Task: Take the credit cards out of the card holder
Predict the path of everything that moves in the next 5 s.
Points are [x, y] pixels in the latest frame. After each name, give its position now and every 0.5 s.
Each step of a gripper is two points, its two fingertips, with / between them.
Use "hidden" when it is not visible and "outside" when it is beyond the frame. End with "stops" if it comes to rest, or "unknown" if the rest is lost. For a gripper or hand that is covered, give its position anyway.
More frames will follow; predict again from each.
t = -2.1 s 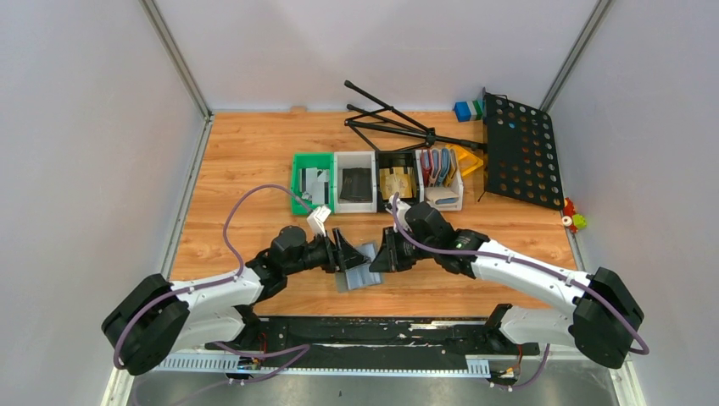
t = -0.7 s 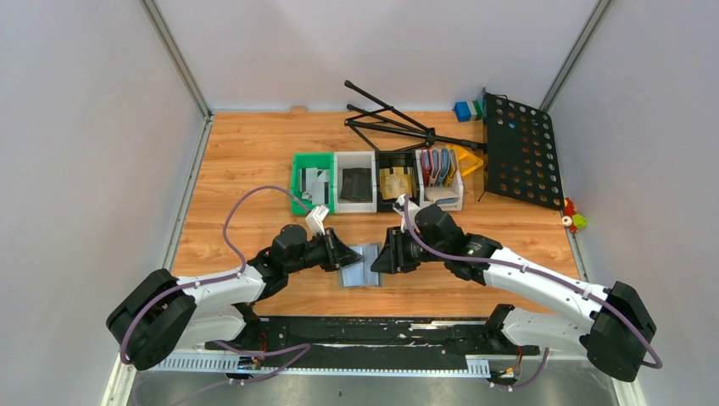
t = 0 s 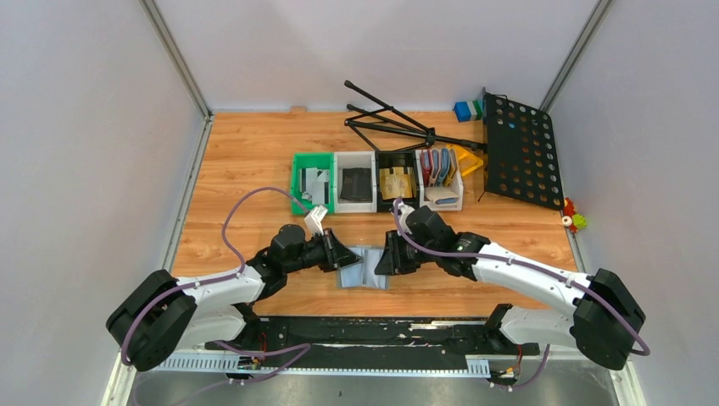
robot's left gripper: [362, 259]/[362, 259] [360, 260]/[369, 258] [360, 260]/[371, 258] [362, 260]/[367, 259] [363, 258]/[368, 257] [361, 258]/[366, 257] [361, 259]/[366, 258] [361, 262]/[370, 259] [357, 266]/[370, 264] [367, 273]/[374, 271] [369, 273]/[374, 271]

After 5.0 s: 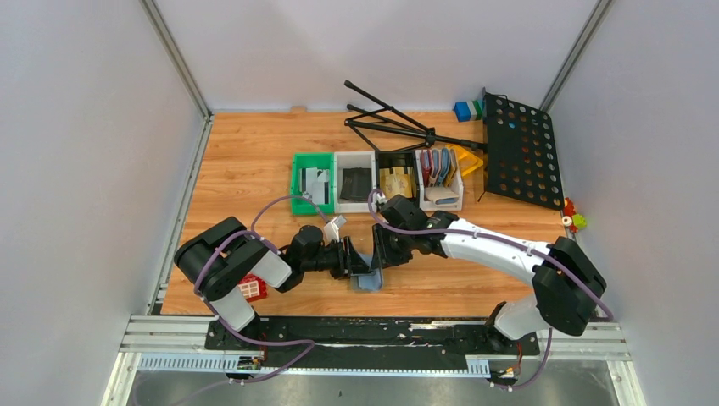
robot's right gripper: [373, 266]/[381, 265] [373, 264]/[383, 263] [362, 268]/[388, 264] [361, 273]/[383, 269] [358, 274]/[385, 268] [363, 272]/[386, 267] [368, 271]/[389, 267] [377, 268]/[400, 264] [359, 274]/[388, 268] stops

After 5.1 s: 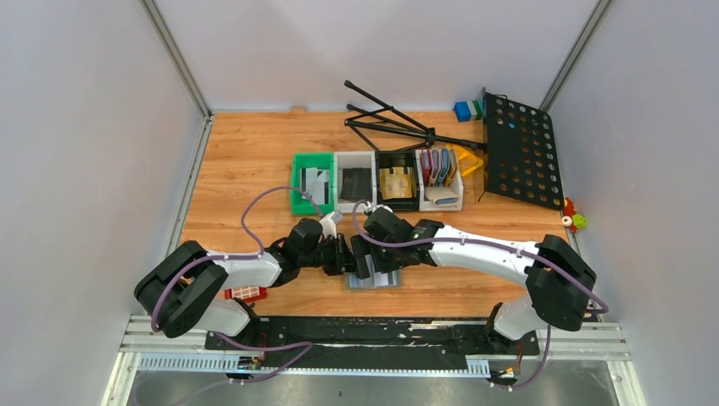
robot's right gripper: [358, 274]/[387, 266] [366, 271]/[391, 264] [371, 271]/[399, 263] [363, 272]/[389, 264] [365, 270]/[390, 263] [370, 272]/[395, 267] [365, 269]/[383, 265] [357, 273]/[374, 270] stops

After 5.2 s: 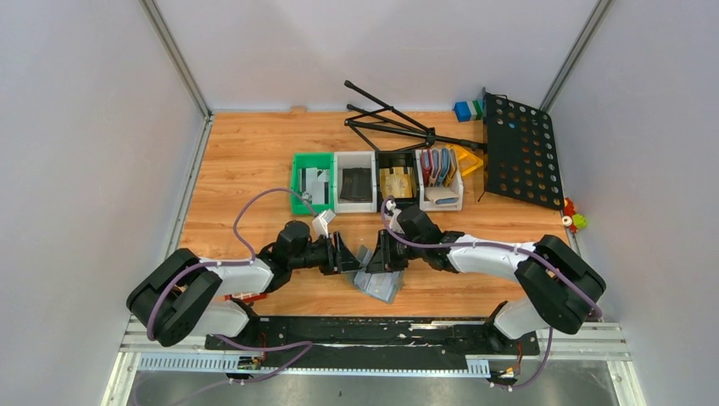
grey-blue card holder: [376, 275] [374, 275] [374, 271] [374, 264] [375, 256] [369, 249] [363, 242] [339, 255] [335, 266] stops
first silver credit card: [383, 280] [382, 279] [382, 277] [382, 270] [385, 260] [386, 250] [388, 241] [363, 200] [337, 182] [325, 185] [315, 188]
second silver credit card: hidden hidden hidden hidden hidden hidden [375, 246] [347, 260] [344, 270] stops
robot's left gripper: [358, 268]/[365, 267] [356, 269]/[361, 269] [357, 266]/[357, 266] [359, 259]/[359, 259] [363, 251]/[363, 251] [363, 248]/[363, 248] [348, 238]/[348, 238] [324, 258]/[324, 258] [317, 262]/[319, 262] stops
robot's right gripper: [366, 269]/[369, 269] [369, 271]/[374, 271] [373, 269]/[384, 269] [371, 262]/[380, 265] [373, 257]/[374, 259] [377, 254]/[377, 254] [390, 248]/[391, 248] [367, 205]/[368, 205] [321, 181]/[322, 181] [310, 180]/[314, 180] [326, 178]/[351, 177]

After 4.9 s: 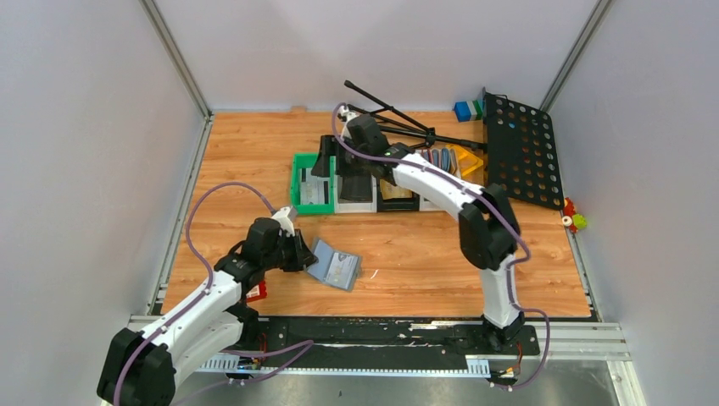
grey-blue card holder: [334, 265] [341, 261] [352, 247] [353, 234] [352, 228] [351, 230] [351, 232] [356, 236] [359, 242] [360, 251] [356, 251]
second silver credit card: [342, 269] [350, 266] [363, 253] [368, 240] [368, 232] [368, 234] [367, 237] [373, 240] [374, 245] [373, 252] [368, 251]
robot's left gripper: [314, 259]/[316, 259] [328, 257]/[329, 256] [336, 241]/[336, 241] [335, 230]/[335, 230] [331, 225]/[331, 225] [329, 227]/[329, 227] [328, 228]/[328, 228] [330, 232]/[330, 232] [328, 228]/[331, 226] [336, 244]/[340, 245] [356, 254]/[359, 255]
robot's right gripper: [315, 170]/[337, 170] [363, 230]/[389, 227] [389, 265]/[404, 263] [379, 263]/[391, 263] [371, 246]/[376, 244] [366, 243]/[372, 243] [364, 240]/[364, 239] [371, 245]/[371, 244] [374, 249]/[376, 249] [375, 259]/[377, 260] [366, 256]/[368, 256]

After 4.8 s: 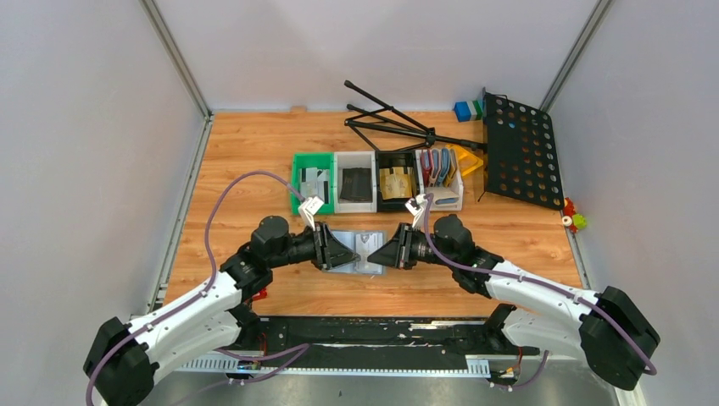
grey-blue card holder: [357, 252] [354, 248] [354, 248] [353, 245] [353, 240] [353, 251] [353, 258] [357, 256] [359, 254] [365, 250] [386, 243]
robot's left gripper: [356, 255]/[360, 256] [355, 250]/[357, 251] [356, 252]/[357, 252] [352, 248]/[352, 248] [353, 242]/[352, 242] [355, 256]/[355, 256] stops
robot's right gripper: [368, 257]/[370, 257] [366, 254]/[367, 254] [366, 255]/[367, 255] [364, 252]/[364, 252] [362, 248]/[363, 247] [361, 255]/[361, 255] [355, 255]/[356, 255] [366, 253]/[366, 253] [367, 254]/[367, 254] [370, 251]/[370, 251] [395, 241]/[396, 242]

